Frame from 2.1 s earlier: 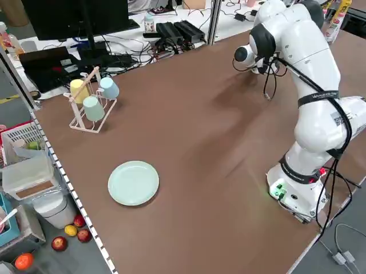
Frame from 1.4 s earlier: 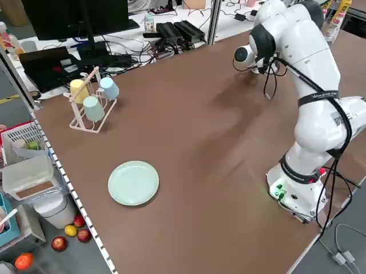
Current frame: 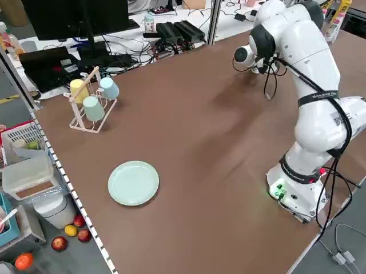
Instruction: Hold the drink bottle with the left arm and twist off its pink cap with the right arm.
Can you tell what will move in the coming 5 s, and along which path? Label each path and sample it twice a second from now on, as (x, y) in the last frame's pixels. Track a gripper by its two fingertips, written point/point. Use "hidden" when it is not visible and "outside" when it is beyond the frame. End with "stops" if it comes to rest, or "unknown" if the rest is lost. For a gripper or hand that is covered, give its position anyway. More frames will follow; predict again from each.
white drink bottle: (261, 58) (260, 58) (258, 57) (257, 57) (257, 57) (257, 57) (257, 57) (256, 57) (255, 56) (252, 55) (250, 54)

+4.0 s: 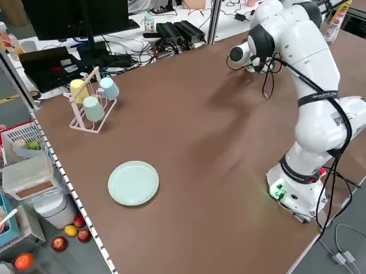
left gripper: outside outside outside outside outside outside (197, 25)/(212, 18) (193, 19)/(209, 13) (189, 13)/(206, 6) (188, 9)/(204, 2) (189, 9)/(206, 2)

